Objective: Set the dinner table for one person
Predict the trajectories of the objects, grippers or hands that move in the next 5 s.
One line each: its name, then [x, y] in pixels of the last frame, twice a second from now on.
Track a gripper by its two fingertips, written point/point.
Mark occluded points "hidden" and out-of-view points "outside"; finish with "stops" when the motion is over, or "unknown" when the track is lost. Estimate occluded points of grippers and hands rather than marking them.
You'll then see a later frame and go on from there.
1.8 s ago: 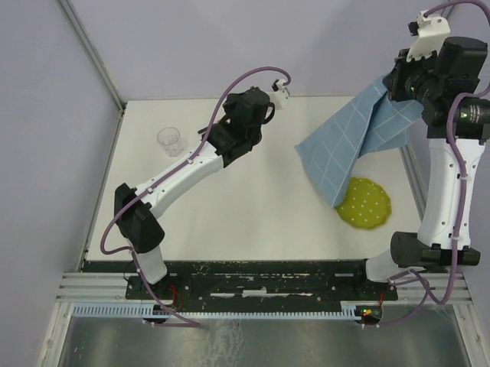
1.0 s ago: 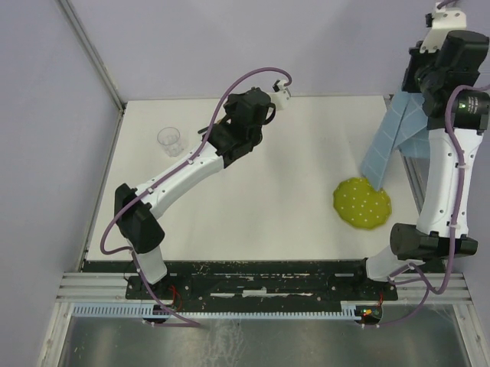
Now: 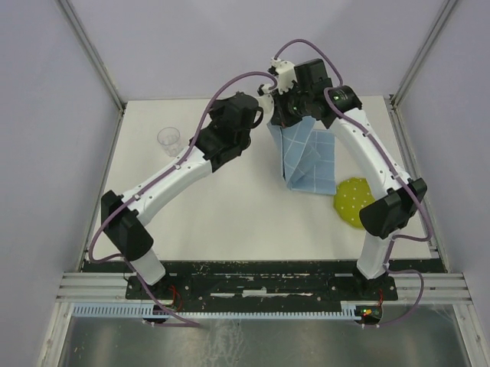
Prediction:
blue checked cloth placemat: [304, 156] [294, 159] [287, 161] [269, 169] stops
robot's left gripper: [216, 102]/[216, 102] [191, 112]/[191, 112] [179, 120]/[179, 120] [206, 107]/[206, 107] [198, 104]/[198, 104] [197, 164]/[199, 166] [186, 179]/[196, 187] [191, 184]/[201, 190] [189, 186]/[199, 191] [194, 189]/[201, 192] [201, 189]/[201, 189]
robot's right gripper: [271, 122]/[271, 122] [251, 133]/[251, 133] [241, 143]/[243, 141] [250, 135]/[266, 123] [325, 137]/[343, 133] [335, 137]/[354, 132] [332, 139]/[351, 134] [348, 137]/[365, 135] [350, 138]/[367, 136] stops

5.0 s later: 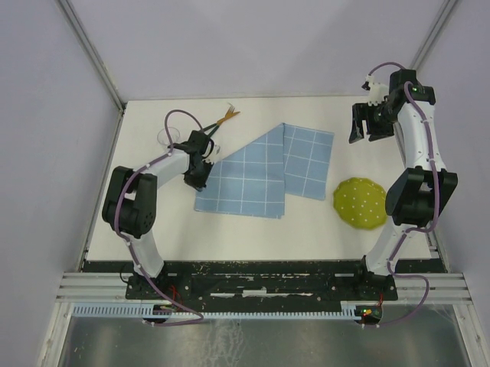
blue checked cloth placemat: [267, 172] [271, 168] [273, 165] [270, 163] [268, 160] [267, 157] [269, 165] [272, 173] stops
robot's left gripper: [201, 189]/[201, 189] [207, 168]/[207, 168] [212, 165]/[212, 165] [211, 147]/[211, 147] [211, 143]/[211, 143] [200, 125]/[200, 125] [181, 108]/[181, 108] [180, 105]/[180, 105] [196, 122]/[196, 122] [187, 166]/[202, 173] [193, 185]/[206, 190]
robot's right gripper: [351, 141]/[369, 139] [349, 151]/[361, 150] [327, 160]/[327, 160] [322, 174]/[322, 174] [315, 177]/[315, 177] [317, 177]/[317, 177] [325, 184]/[325, 184] [330, 181]/[330, 181] [330, 167]/[330, 167] [337, 164]/[337, 164] [333, 166]/[333, 166]

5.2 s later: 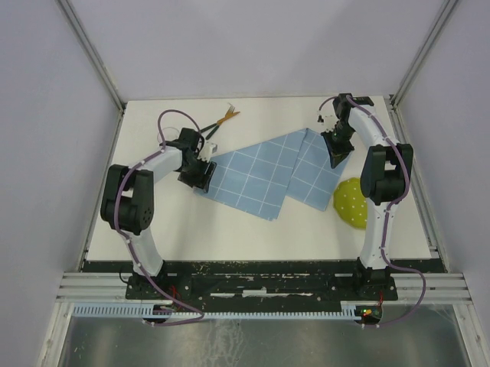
blue checked cloth placemat: [272, 173] [272, 173] [274, 172] [276, 170] [278, 165] [273, 167] [267, 169] [255, 178] [250, 183] [252, 177] [253, 178]
robot's left gripper: [194, 186]/[208, 191] [198, 180]/[211, 184] [206, 184]/[206, 184] [211, 169]/[211, 169] [215, 152]/[215, 152] [211, 144]/[211, 144] [206, 144]/[206, 144] [198, 142]/[198, 142] [197, 136]/[197, 136] stops
robot's right gripper: [333, 167]/[333, 167] [332, 168]/[332, 168] [330, 169]/[330, 169] [315, 179]/[315, 179] [317, 187]/[317, 187] [316, 192]/[316, 192] [315, 200]/[315, 200] [305, 214]/[305, 214] [298, 223]/[298, 223] [302, 217]/[302, 217] [307, 192]/[307, 192]

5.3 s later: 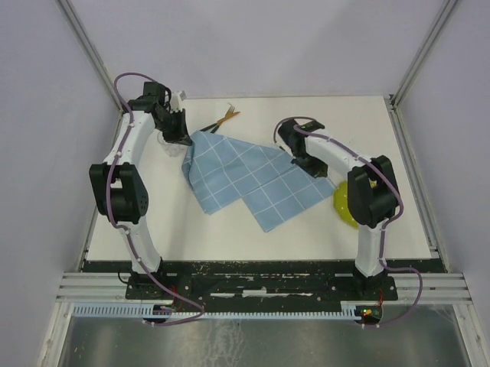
robot's left gripper: [191, 144]/[191, 144] [184, 154]/[187, 154] [174, 181]/[182, 183] [172, 180]/[181, 182] [173, 169]/[182, 171] [173, 166]/[181, 167] [178, 162]/[178, 162] [171, 170]/[177, 170] [150, 137]/[170, 139] [134, 142]/[154, 144] [126, 143]/[147, 143]
robot's right gripper: [326, 175]/[326, 175] [346, 159]/[346, 159] [346, 161]/[346, 161] [346, 165]/[346, 165] [346, 166]/[346, 166] [346, 166]/[346, 166] [347, 167]/[347, 167] [345, 170]/[345, 170] [290, 184]/[293, 179] [248, 196]/[252, 186] [227, 209]/[229, 198]

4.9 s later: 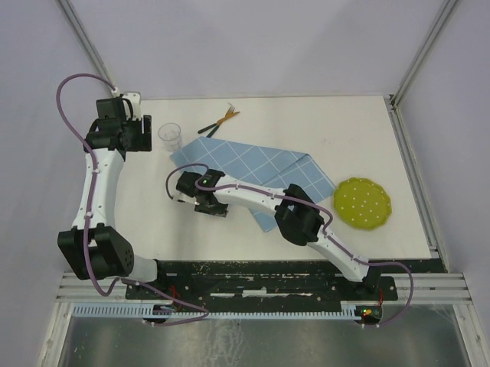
robot's right gripper: [227, 209]/[229, 198] [224, 207]/[226, 196] [224, 204]/[224, 204] [239, 191]/[239, 191] [248, 159]/[248, 159] [260, 157]/[260, 157] [236, 193]/[236, 193] [236, 203]/[238, 198] [236, 208]/[239, 196] [221, 212]/[224, 199] [221, 219]/[225, 206]

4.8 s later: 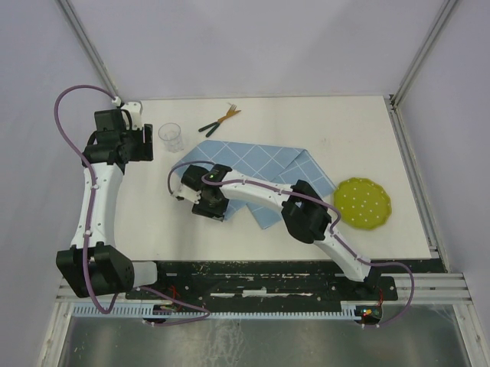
blue checked cloth placemat: [253, 178] [253, 178] [253, 178] [253, 178] [255, 176] [259, 173] [262, 170] [261, 159] stops
robot's right gripper: [221, 218]/[224, 206] [222, 221]/[226, 209] [223, 220]/[225, 212] [224, 215]/[224, 215] [235, 199]/[235, 199] [244, 166]/[244, 166] [267, 131]/[267, 131] [271, 101]/[271, 101] [265, 102]/[265, 102] [275, 94]/[275, 94] [284, 95]/[293, 86]

